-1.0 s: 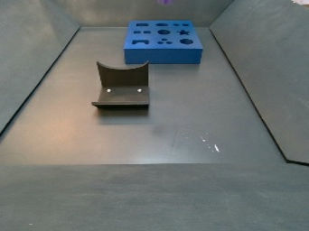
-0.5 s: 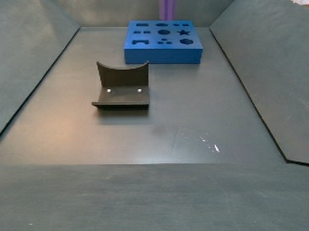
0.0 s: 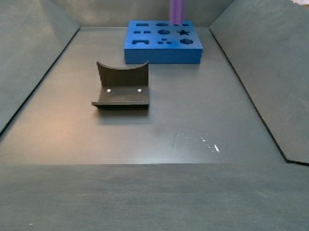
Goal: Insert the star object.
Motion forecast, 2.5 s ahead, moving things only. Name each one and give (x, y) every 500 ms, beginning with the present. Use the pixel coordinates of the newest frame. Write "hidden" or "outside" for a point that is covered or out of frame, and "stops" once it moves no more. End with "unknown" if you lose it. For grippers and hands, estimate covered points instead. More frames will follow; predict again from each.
purple star peg: (177, 12) (183, 15) (184, 16) (185, 16) stops

